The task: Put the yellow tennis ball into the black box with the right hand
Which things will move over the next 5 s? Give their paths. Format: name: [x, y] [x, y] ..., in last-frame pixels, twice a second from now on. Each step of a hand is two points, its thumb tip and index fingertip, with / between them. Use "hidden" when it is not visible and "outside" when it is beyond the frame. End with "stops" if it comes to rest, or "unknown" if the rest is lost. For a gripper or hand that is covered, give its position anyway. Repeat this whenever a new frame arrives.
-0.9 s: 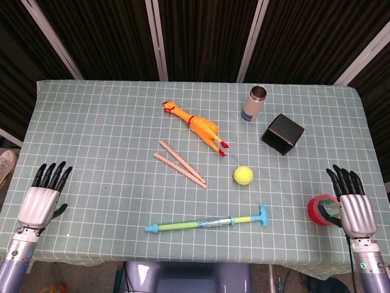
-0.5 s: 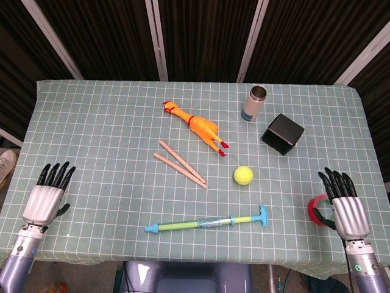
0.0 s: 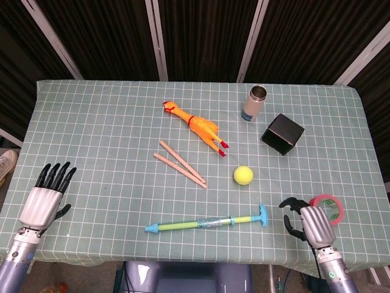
yellow tennis ball: [243, 175] [243, 175] [243, 175] [243, 175] [245, 172] [253, 165] [258, 157] [268, 153] [275, 148] [277, 140] [278, 134]
left robot hand: [69, 206]/[75, 168] [69, 205]/[74, 168] [68, 204]/[73, 166] [67, 202]/[72, 165] [66, 200]/[71, 163] [68, 200]/[73, 162] [69, 198]/[74, 162] stops
right robot hand: [285, 216]/[280, 206] [253, 208]/[247, 199] [240, 199]/[235, 189] [236, 196]/[234, 188] [236, 193]/[235, 185] [243, 186]/[243, 178] [252, 178]/[252, 169] [257, 171]/[256, 163] [263, 164]/[263, 156] [273, 160]/[271, 148] [275, 159]/[275, 142]

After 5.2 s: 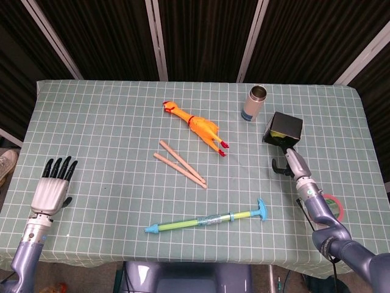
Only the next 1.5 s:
left robot hand: [71, 198]/[77, 162] [71, 199]/[78, 163] [68, 206]/[74, 168] [63, 212]/[68, 174]
right robot hand: [274, 160]/[275, 140] [272, 166]/[274, 143] [285, 184]/[287, 154] [307, 195]/[310, 163]

